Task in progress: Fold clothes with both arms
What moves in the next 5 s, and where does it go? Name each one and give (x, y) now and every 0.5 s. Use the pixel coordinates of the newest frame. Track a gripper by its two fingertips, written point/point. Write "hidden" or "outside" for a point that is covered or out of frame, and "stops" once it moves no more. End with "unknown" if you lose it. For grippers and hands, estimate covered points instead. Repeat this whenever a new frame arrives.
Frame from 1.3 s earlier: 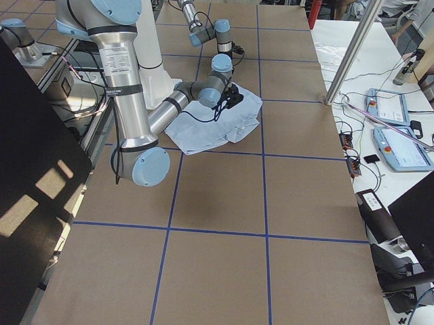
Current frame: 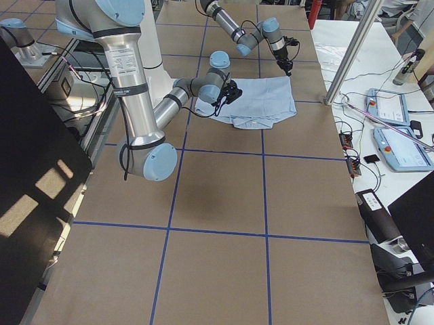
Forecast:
robot's left gripper: (289, 76)/(289, 76) (280, 69)/(285, 70) (277, 68)/(282, 68) (277, 68)/(282, 68) (277, 68)/(282, 68) (277, 68)/(282, 68) (270, 66)/(276, 66) (236, 66)/(241, 65) (212, 74)/(217, 74) (206, 78)/(211, 78) (203, 79)/(207, 80)
robot's right gripper: (231, 97)/(218, 106) (221, 95)/(210, 105) (210, 101)/(199, 110) (210, 104)/(199, 112) (209, 107)/(202, 112) (206, 110)/(204, 112) (204, 109)/(204, 109) (204, 107)/(203, 107) stops

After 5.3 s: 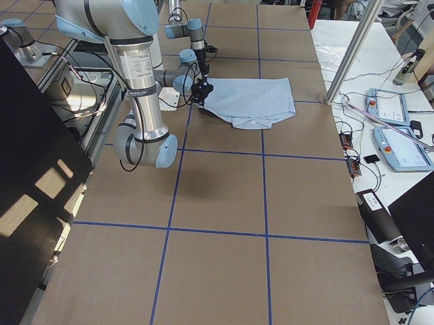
light blue shirt: (248, 102) (245, 100) (241, 99) (242, 100) (247, 102) (252, 103) (256, 104) (260, 104) stops
robot's left gripper: (202, 80)/(206, 81) (203, 81)/(203, 81) (200, 72)/(200, 72) (206, 58)/(206, 58) (238, 61)/(238, 61) (260, 65)/(260, 65) (271, 73)/(271, 73) (279, 73)/(284, 74) (277, 67)/(285, 68) (270, 49)/(272, 52) (265, 19)/(261, 25)
robot's right gripper: (204, 105)/(204, 105) (204, 105)/(203, 105) (200, 96)/(200, 96) (205, 89)/(205, 89) (233, 89)/(233, 89) (257, 93)/(257, 93) (270, 102)/(270, 102) (285, 105)/(283, 108) (296, 109)/(289, 120) (297, 131)/(293, 145) (289, 160)/(287, 177)

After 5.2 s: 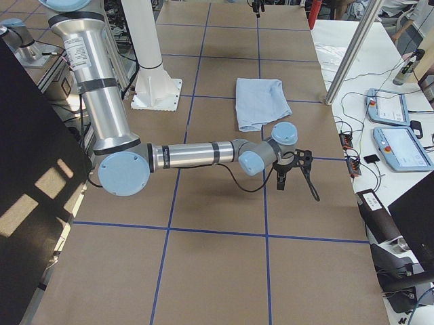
robot's left gripper: (263, 12)/(258, 18) (258, 3)/(252, 8) (255, 1)/(251, 5) outside/(248, 4) outside/(247, 4) outside/(247, 4) outside/(248, 4) stops
robot's right gripper: (281, 171)/(280, 189) (266, 194)/(268, 216) (259, 200)/(263, 221) (256, 199)/(261, 221) (256, 193)/(260, 214) (258, 195)/(262, 216) (258, 198)/(263, 220) (256, 197)/(260, 219) (255, 197)/(259, 219) (257, 193)/(261, 215) (255, 190)/(259, 212)

